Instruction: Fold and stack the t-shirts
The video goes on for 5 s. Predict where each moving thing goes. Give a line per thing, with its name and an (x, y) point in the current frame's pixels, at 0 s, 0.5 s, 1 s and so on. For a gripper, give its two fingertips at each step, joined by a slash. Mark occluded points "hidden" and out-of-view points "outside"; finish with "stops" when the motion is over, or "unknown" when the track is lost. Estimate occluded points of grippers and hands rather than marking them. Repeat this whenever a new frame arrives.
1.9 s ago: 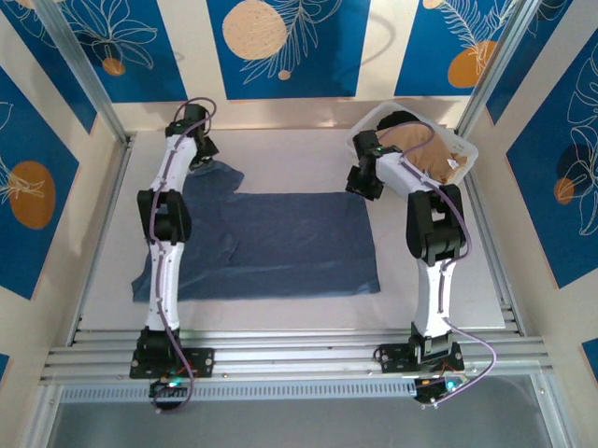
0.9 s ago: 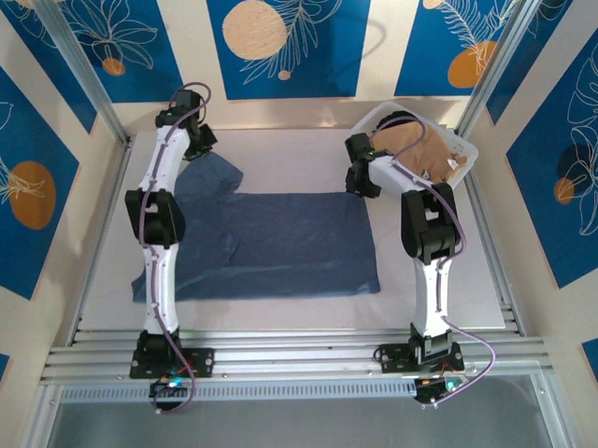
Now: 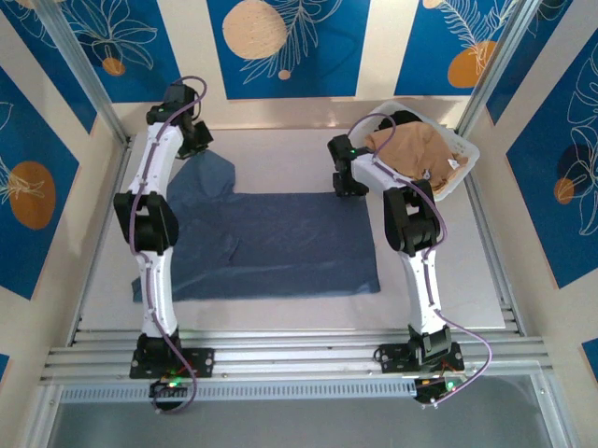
dark blue t-shirt: (261, 239) (261, 239) (261, 241) (260, 254) (259, 264) stops
robot's left gripper: (203, 149)/(203, 148) (201, 155)/(201, 154) (184, 168)/(184, 168) (162, 222)/(162, 222) (156, 256)/(157, 256) (160, 278)/(160, 278) (157, 286)/(168, 279) (158, 238)/(169, 229) (163, 234)/(167, 230) (147, 226)/(155, 218) (157, 229)/(164, 222)
robot's right gripper: (347, 191)/(358, 191) (351, 193)/(352, 193) (357, 196)/(358, 196) (364, 221)/(365, 221) (362, 237)/(363, 237) (366, 244)/(367, 244) (362, 249)/(375, 249) (373, 250)/(383, 255) (370, 260)/(376, 263) (363, 246)/(369, 249) (347, 232)/(355, 234)

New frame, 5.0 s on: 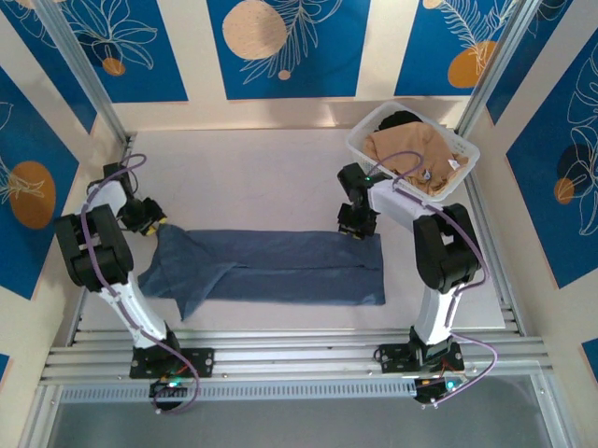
dark blue t-shirt: (260, 268) (262, 265) (263, 263) (264, 261) (264, 261) (265, 261) (266, 261) (268, 262) (270, 262) (278, 248) (279, 245)
robot's left gripper: (157, 229)/(164, 222) (160, 231)/(160, 231) (156, 234)/(157, 234) (150, 225)/(161, 216) (201, 269)/(214, 261) (215, 268)/(219, 266) (230, 285)/(233, 284) (228, 277)/(237, 271) (233, 258)/(236, 255) (232, 241)/(241, 234) (194, 264)/(205, 257)
robot's right gripper: (347, 232)/(355, 234) (350, 235)/(357, 238) (355, 232)/(362, 235) (345, 213)/(360, 217) (298, 227)/(314, 232) (299, 225)/(315, 230) (300, 226)/(315, 231) (304, 231)/(318, 236) (325, 241)/(335, 246) (334, 217)/(345, 221) (301, 220)/(315, 226)

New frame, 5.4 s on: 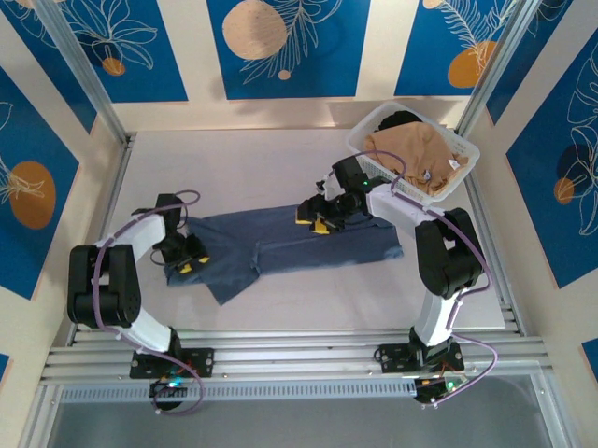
dark blue t-shirt: (279, 245) (279, 244) (279, 243) (279, 242) (279, 240) (278, 240) (282, 236) (294, 225) stops
robot's left gripper: (192, 267)/(203, 261) (197, 263)/(202, 260) (199, 252)/(199, 252) (194, 231)/(194, 231) (188, 230)/(189, 229) (205, 236)/(210, 234) (231, 256)/(233, 253) (246, 196)/(249, 193) (284, 172)/(288, 169) (264, 180)/(276, 172) (246, 313)/(260, 307)
robot's right gripper: (297, 221)/(310, 228) (296, 221)/(310, 228) (297, 221)/(310, 228) (298, 221)/(311, 228) (303, 227)/(315, 234) (344, 214)/(351, 218) (362, 222)/(368, 224) (352, 260)/(357, 261) (301, 282)/(307, 284) (318, 256)/(332, 264) (339, 288)/(354, 298)

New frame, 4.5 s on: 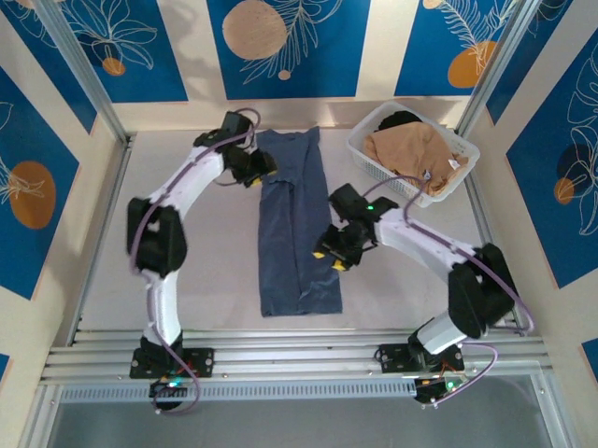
dark blue t-shirt: (296, 225) (296, 225) (296, 225) (296, 225) (296, 228) (296, 219) (295, 205) (295, 197) stops
robot's left gripper: (263, 181)/(275, 173) (246, 313)/(260, 307) (265, 314)/(272, 311) (267, 313)/(267, 313) (264, 314)/(264, 314) (270, 288)/(270, 288) (269, 233)/(269, 233) (267, 206)/(267, 206) (247, 217)/(261, 207) (256, 256)/(267, 243) (268, 244)/(268, 244)
robot's right gripper: (319, 256)/(333, 264) (339, 288)/(354, 298) (334, 295)/(348, 304) (334, 305)/(340, 308) (335, 307)/(336, 307) (335, 290)/(336, 290) (329, 228)/(329, 228) (323, 197)/(323, 198) (325, 194)/(339, 203) (329, 241)/(342, 251) (327, 242)/(332, 245)

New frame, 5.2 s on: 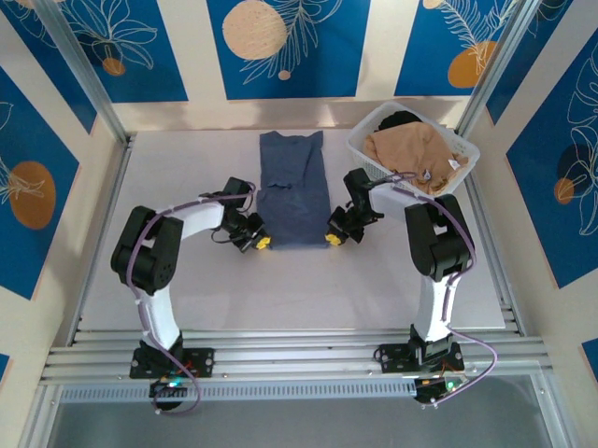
dark blue t-shirt: (294, 192) (297, 215) (295, 253) (298, 243) (298, 236) (298, 236) (289, 233) (273, 227) (258, 221) (244, 210) (219, 189)
robot's left gripper: (267, 243)/(267, 243) (262, 260)/(262, 260) (258, 280)/(258, 280) (268, 226)/(268, 226) (247, 212)/(260, 200) (268, 212)/(275, 205) (263, 218)/(267, 214) (237, 210)/(249, 200) (263, 261)/(276, 242) (276, 249)/(280, 229) (233, 218)/(234, 205)
robot's right gripper: (329, 240)/(330, 240) (333, 262)/(334, 262) (339, 288)/(339, 289) (332, 217)/(332, 218) (321, 178)/(336, 190) (329, 209)/(336, 213) (316, 229)/(321, 232) (305, 220)/(314, 226) (327, 207)/(337, 217) (328, 212)/(338, 223) (329, 213)/(339, 223)

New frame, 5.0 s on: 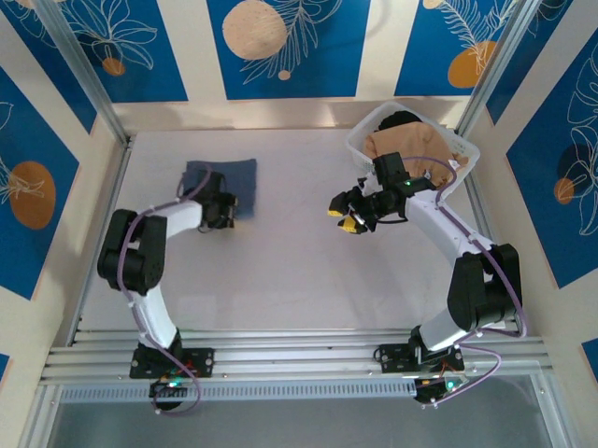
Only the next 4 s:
dark blue t-shirt: (219, 189) (198, 166) stops
robot's left gripper: (234, 219)/(235, 206) (196, 190)/(200, 178) (211, 188)/(216, 172) (171, 165)/(190, 138) (133, 240)/(165, 221) (155, 247)/(188, 239) (162, 219)/(194, 214) (171, 220)/(203, 219) (172, 213)/(205, 212)
robot's right gripper: (329, 213)/(339, 223) (330, 212)/(340, 223) (323, 212)/(334, 223) (339, 191)/(363, 210) (386, 209)/(419, 218) (386, 228)/(419, 232) (383, 208)/(413, 211) stops

